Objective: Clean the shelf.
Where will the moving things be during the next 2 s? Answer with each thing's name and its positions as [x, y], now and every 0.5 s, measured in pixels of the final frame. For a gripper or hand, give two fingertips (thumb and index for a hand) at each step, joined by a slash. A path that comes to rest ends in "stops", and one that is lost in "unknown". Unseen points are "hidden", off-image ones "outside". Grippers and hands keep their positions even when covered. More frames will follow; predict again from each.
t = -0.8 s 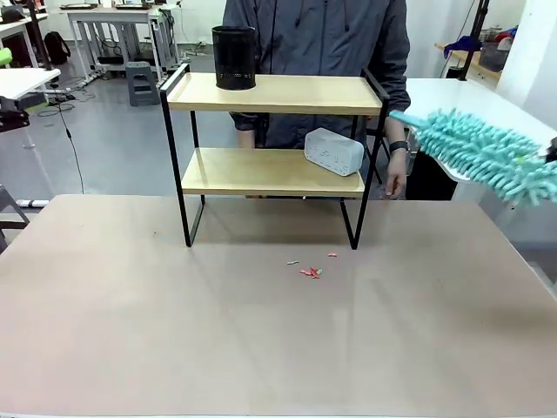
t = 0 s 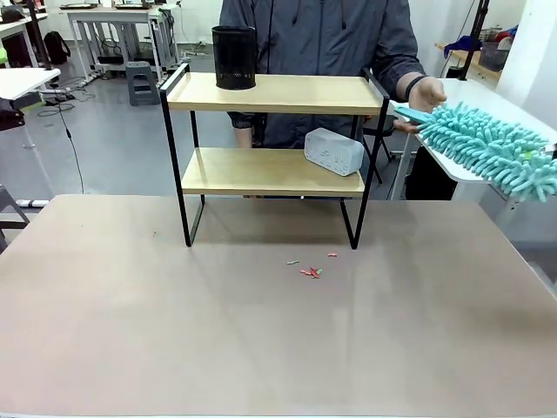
teal duster: [487, 150] [487, 148] [475, 142] [401, 57] [338, 32]
hand on the left: [258, 188]/[256, 198] [258, 187]/[256, 198] [258, 187]/[256, 198] [250, 187]/[248, 198] [228, 188]/[226, 198]
hand on the right: [445, 98]/[414, 130] [429, 106]/[414, 122] [418, 105]/[408, 118] [379, 93]/[373, 102] [340, 93]/[333, 102]
robot's left gripper: [2, 54]/[41, 96] [2, 54]/[41, 96] [14, 63]/[53, 104] [115, 138]/[142, 176] [126, 147]/[150, 184]
robot's right gripper: [519, 169]/[520, 159] [519, 174]/[523, 154] [522, 183]/[530, 138] [497, 194]/[509, 140] [433, 208]/[438, 157]

